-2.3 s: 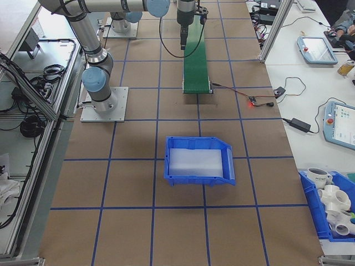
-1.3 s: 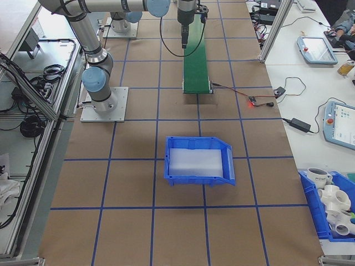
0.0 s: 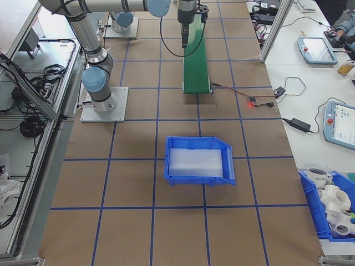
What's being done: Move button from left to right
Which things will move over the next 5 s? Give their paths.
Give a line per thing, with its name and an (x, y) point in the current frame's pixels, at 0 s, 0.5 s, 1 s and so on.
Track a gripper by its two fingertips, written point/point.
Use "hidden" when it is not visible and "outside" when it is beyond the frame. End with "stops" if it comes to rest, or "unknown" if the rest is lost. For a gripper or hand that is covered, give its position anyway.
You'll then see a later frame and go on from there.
black robot gripper: (184, 48)/(184, 45) (185, 48)/(185, 45) (186, 48)/(186, 45) (186, 48)/(186, 45) (186, 48)/(186, 46) (186, 49)/(186, 46) (187, 51)/(187, 48) (191, 57)/(191, 54) (196, 66)/(196, 63) (198, 70)/(197, 67) (196, 67)/(195, 65)

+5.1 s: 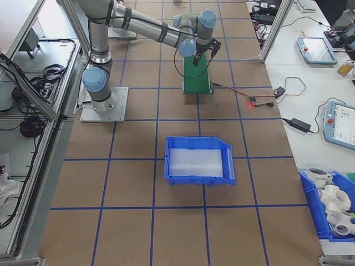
green-capped push button: hidden hidden (197, 64) (199, 68) (202, 74) (203, 90) (200, 118) (196, 138) (193, 156) (193, 162) (193, 163)
black robot gripper: (195, 66)/(194, 64) (196, 66)/(194, 63) (196, 65)/(195, 63) (198, 69)/(198, 66) (201, 74)/(201, 72) (203, 91)/(203, 88) (202, 120)/(198, 118) (199, 140)/(195, 137) (197, 159)/(191, 156) (196, 153)/(191, 150) (195, 136)/(191, 133)

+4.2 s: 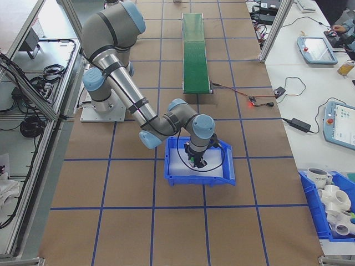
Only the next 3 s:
black robot gripper: (196, 165)/(190, 162) (196, 148)/(191, 145) (195, 131)/(191, 128) (195, 113)/(192, 110) (193, 89)/(191, 87) (191, 66)/(190, 63) (189, 45)/(189, 42)

